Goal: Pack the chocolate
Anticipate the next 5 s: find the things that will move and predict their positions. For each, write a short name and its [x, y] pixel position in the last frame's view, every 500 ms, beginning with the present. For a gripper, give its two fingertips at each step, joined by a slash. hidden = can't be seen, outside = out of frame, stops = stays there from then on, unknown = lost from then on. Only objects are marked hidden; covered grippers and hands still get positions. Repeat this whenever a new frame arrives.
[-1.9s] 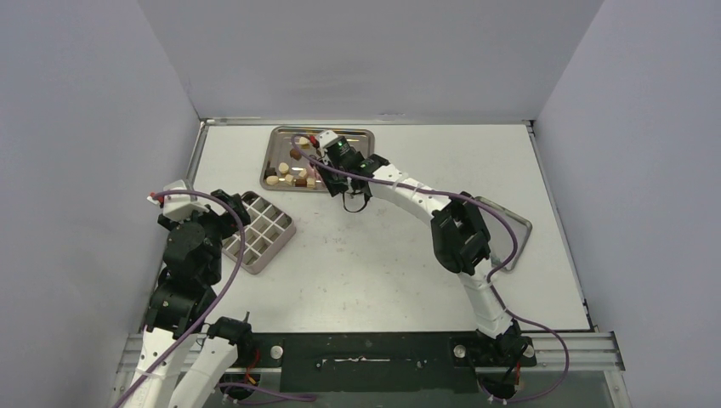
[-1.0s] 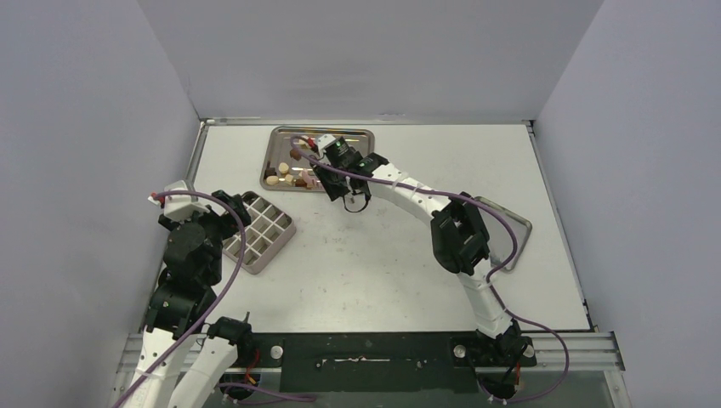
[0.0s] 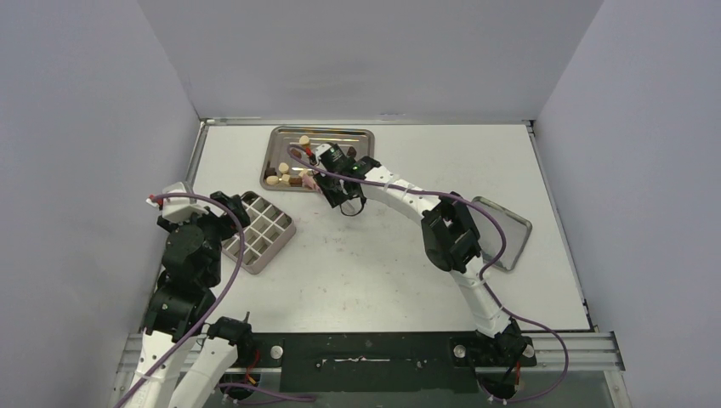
pink-tipped tongs: [327, 194] [316, 193] [302, 196] [276, 216] [255, 232] [255, 229] [288, 204] [330, 180] [338, 180] stops
white chocolate piece: [308, 180] [292, 174] [275, 172] [253, 192] [235, 208] stops
left gripper: [239, 200]/[248, 222] [235, 197]/[245, 221] [230, 194]/[240, 221] [220, 192]/[230, 223] [211, 189]/[222, 224] [211, 189]/[222, 224] [221, 194]/[232, 226] [232, 201]/[242, 230] stops
right gripper: [329, 203]/[337, 196] [318, 203]/[326, 197] [305, 208]/[313, 201] [279, 227]/[287, 220] [257, 243]/[265, 235] [256, 242]/[267, 233] [291, 216]/[301, 208] [331, 194]/[341, 186] [341, 193]/[352, 185] stops

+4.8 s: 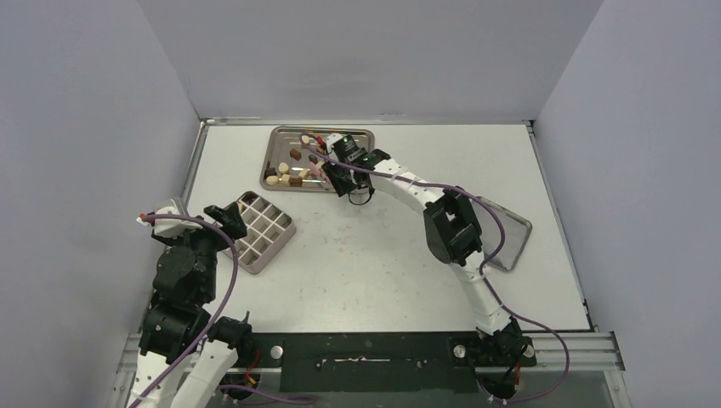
pink-tipped tongs: [336, 184] [335, 183] [335, 181] [328, 177] [284, 202] [273, 214] [263, 225] [254, 236] [270, 225] [300, 204] [326, 189]
white chocolate piece: [317, 168] [316, 167] [315, 164] [306, 156] [256, 178] hidden hidden hidden hidden hidden hidden
left gripper: [235, 203]/[246, 231] [235, 203]/[245, 232] [234, 203]/[244, 232] [232, 203]/[242, 232] [211, 193]/[224, 229] [212, 193]/[224, 229] [213, 193]/[224, 229] [214, 194]/[225, 229] [219, 196]/[230, 230] [228, 201]/[239, 231] [234, 203]/[244, 233]
right gripper: [339, 194]/[347, 187] [338, 193]/[346, 186] [338, 191]/[346, 185] [332, 189]/[339, 183] [291, 215]/[299, 208] [278, 227]/[286, 218] [266, 237]/[275, 229] [254, 248]/[263, 239] [270, 236]/[280, 228] [300, 215]/[310, 207] [326, 199]/[336, 193]

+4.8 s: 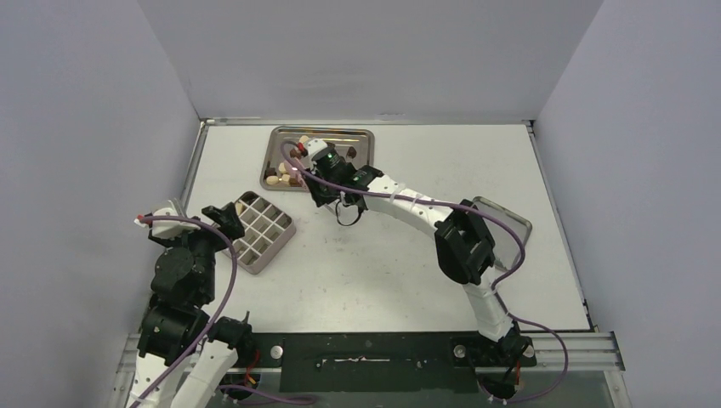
pink-tipped tongs: [317, 193] [338, 184] [356, 176] [355, 177] [355, 178] [356, 177] [357, 176] [358, 181] [358, 186] [355, 185] [348, 183]
right gripper: [317, 203]/[327, 196] [338, 194]/[348, 188] [357, 187]/[367, 182] [356, 188]/[366, 182] [355, 188]/[364, 183] [356, 189]/[366, 183] [358, 190]/[368, 184] [359, 194]/[368, 188] [359, 198]/[368, 193] [356, 199]/[365, 193] [350, 198]/[359, 192]

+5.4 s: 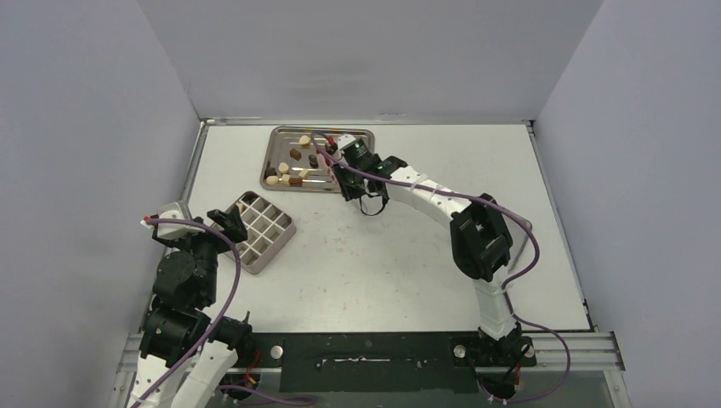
pink-tipped tongs: [342, 181] [301, 210] [286, 216] [295, 211] [304, 206] [318, 195] [333, 183] [340, 181] [344, 184] stops
dark chocolate piece: [322, 160] [273, 186] [248, 198] stops
right gripper: [345, 197]/[354, 190] [306, 225]/[315, 217] [293, 230]/[303, 221] [301, 225]/[311, 216] [310, 221]/[320, 212] [322, 209]/[332, 201] [336, 197]/[346, 190] [341, 193]/[351, 186] [344, 194]/[354, 188] stops

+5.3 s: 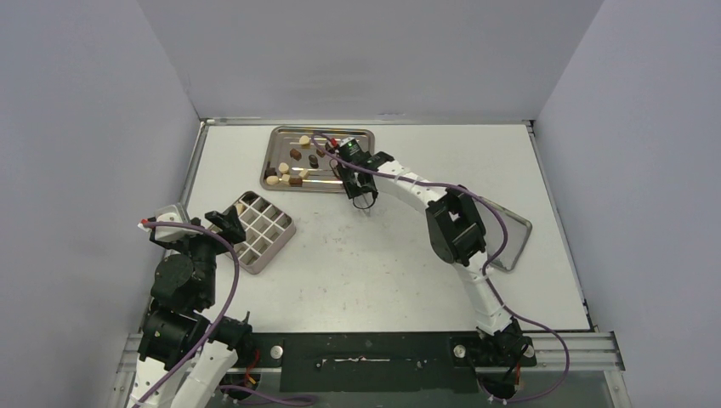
pink-tipped tongs: [349, 187] [348, 181] [346, 172] [347, 173] [349, 175] [350, 177] [351, 179] [350, 179] [346, 177] [345, 177] [354, 181]

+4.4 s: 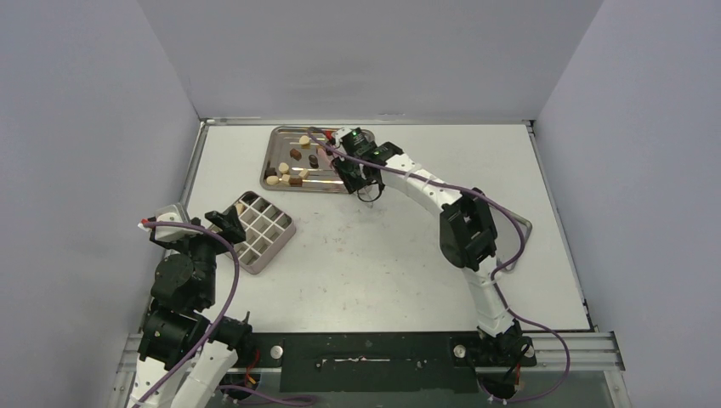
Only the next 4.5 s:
pink-tipped tongs: [344, 177] [353, 181] [359, 183] [361, 184] [348, 181] [315, 198] [288, 214] [280, 225] stops
dark square chocolate: hidden hidden [339, 165] [340, 165] [325, 160] [288, 175] [257, 193] [250, 207] stops
right gripper: [348, 190]/[357, 184] [355, 192]/[364, 184] [360, 193]/[369, 185] [362, 192]/[370, 185] [353, 192]/[360, 186] [320, 211]/[328, 203] [293, 227]/[301, 219] [286, 238]/[294, 230] stops

